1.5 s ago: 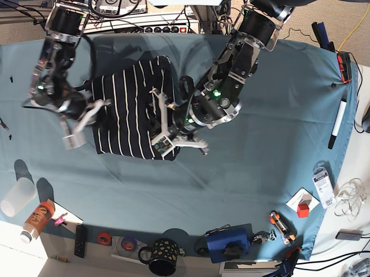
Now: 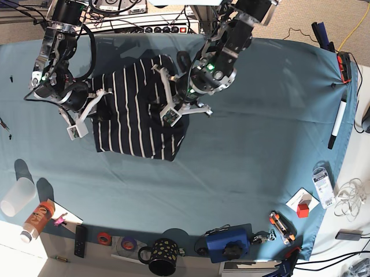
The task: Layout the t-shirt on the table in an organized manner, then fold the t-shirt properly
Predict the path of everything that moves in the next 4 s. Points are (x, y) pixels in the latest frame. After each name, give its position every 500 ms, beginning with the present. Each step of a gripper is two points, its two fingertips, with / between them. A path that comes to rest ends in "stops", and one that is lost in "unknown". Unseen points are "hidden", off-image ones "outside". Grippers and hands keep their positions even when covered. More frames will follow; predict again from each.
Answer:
robot's left gripper: (166, 109)/(165, 109) (173, 130)/(172, 129) (238, 120)/(237, 119) (293, 84)/(292, 84) (308, 23)/(308, 22) outside outside outside unknown
robot's right gripper: (110, 112)/(110, 112) (100, 132)/(99, 132) (100, 101)/(100, 101) (110, 57)/(110, 57) outside outside outside (127, 5)/(127, 5) unknown

